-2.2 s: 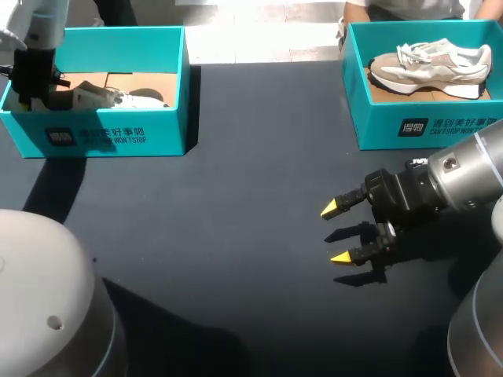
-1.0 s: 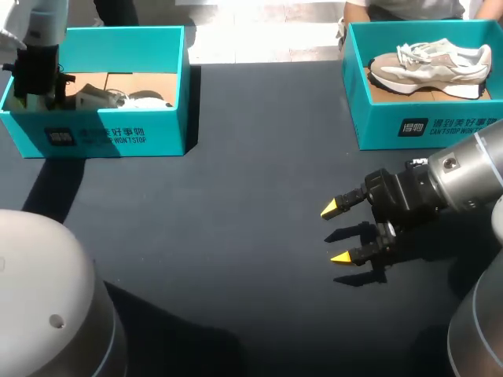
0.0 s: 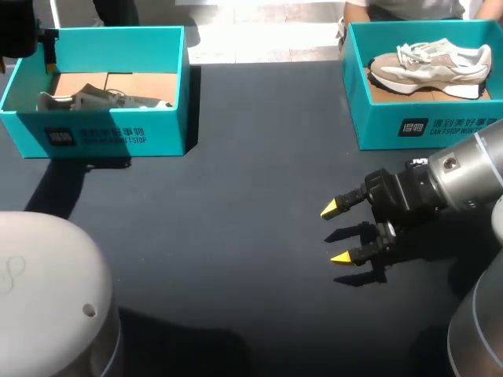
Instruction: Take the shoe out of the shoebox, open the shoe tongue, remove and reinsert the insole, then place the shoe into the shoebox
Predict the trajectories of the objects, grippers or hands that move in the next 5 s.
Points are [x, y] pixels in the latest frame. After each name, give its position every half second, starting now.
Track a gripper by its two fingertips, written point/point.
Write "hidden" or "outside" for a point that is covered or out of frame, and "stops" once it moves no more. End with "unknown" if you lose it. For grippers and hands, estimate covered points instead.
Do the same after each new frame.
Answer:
robot's left gripper: [46, 74]/[6, 73] [45, 66]/outside stops
robot's right gripper: [333, 263]/[324, 223] [333, 263]/[324, 223] [322, 197]/[332, 165] [343, 147]/[370, 129] [342, 134]/[378, 125] [357, 72]/[396, 80] [386, 66]/[423, 82] [431, 46]/[461, 68] [439, 53]/[476, 68] [437, 53]/[476, 64] [455, 47]/[494, 56]

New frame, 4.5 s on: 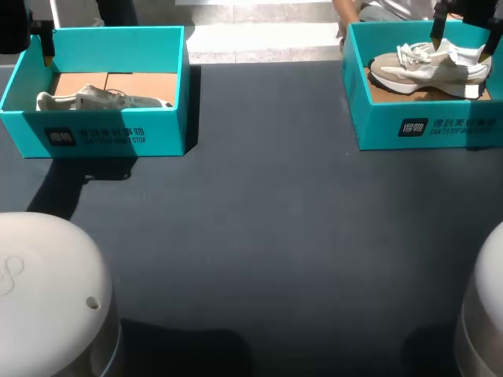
white and beige sneaker: [433, 69] [433, 69] [433, 69] [433, 69] [433, 69] [433, 69] [433, 69] [433, 68] [434, 60] [440, 31] [446, 0]
robot's right gripper: [437, 53]/[476, 64] [455, 47]/[494, 56] [468, 39]/outside [483, 41]/outside [480, 49]/[499, 50] [474, 56]/[494, 57] [478, 62]/[497, 61] [474, 69]/[495, 68] [483, 71]/[487, 70] [494, 41]/[499, 41] [499, 12]/outside

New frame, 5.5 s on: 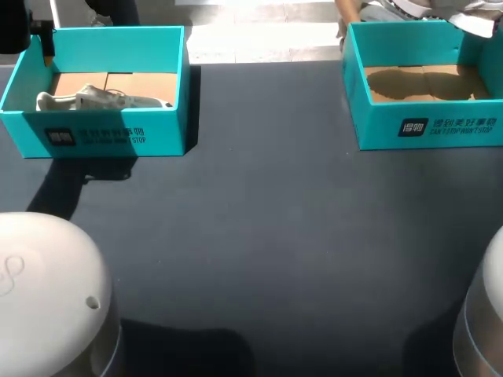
white and beige sneaker: [446, 0] [417, 10] [409, 53] [381, 108] [359, 127] [357, 135] [322, 175] [318, 212] [308, 240] [298, 254] [298, 257]
robot's right gripper: outside [479, 23]/[484, 22] [476, 60]/[481, 59] [456, 110]/[461, 109] [431, 127]/[436, 126] [430, 138]/[435, 137] [401, 178]/[407, 177] [397, 210]/[402, 209] [390, 232]/[395, 231] [372, 241]/[377, 240] [372, 249]/[377, 248]

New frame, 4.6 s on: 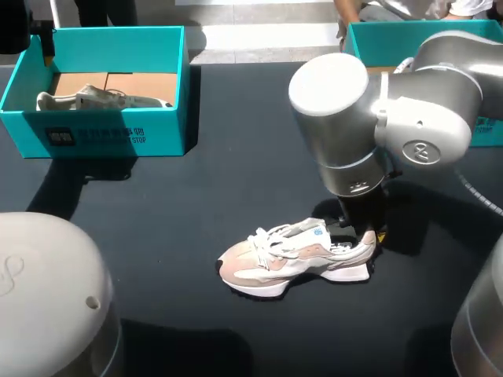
robot's right gripper: [371, 243]/[376, 242] [372, 250]/[377, 249] [354, 247]/[391, 239] [347, 242]/[388, 223] [362, 240]/[387, 206] [377, 247]/[390, 208] [397, 230]/[391, 190] [400, 232]/[394, 191] [401, 232]/[392, 191] [422, 227]/[399, 188] [425, 234]/[399, 196]

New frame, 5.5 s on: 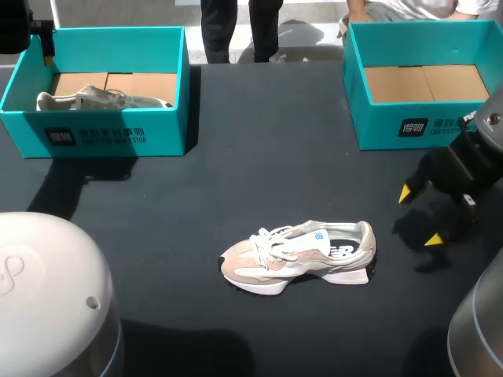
robot's right gripper: [427, 246]/[404, 208] [437, 276]/[421, 237] [426, 274]/[411, 235] [414, 269]/[399, 231] [409, 265]/[396, 228] [397, 269]/[387, 231] [397, 270]/[387, 231] [383, 272]/[373, 234] [364, 271]/[356, 233] [351, 275]/[340, 238] [343, 277]/[335, 245]

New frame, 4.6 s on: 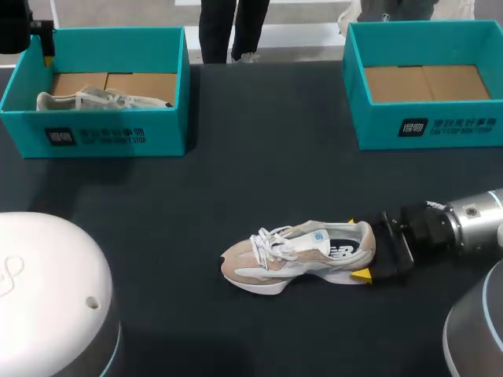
robot's left gripper: [45, 66]/outside [45, 66]/outside [45, 66]/outside [45, 66]/outside [67, 64]/[21, 68] [96, 74]/[51, 82] [99, 85]/[56, 100] [144, 106]/[118, 136] [143, 101]/[137, 136] [168, 115]/[186, 152] [174, 129]/[210, 154]

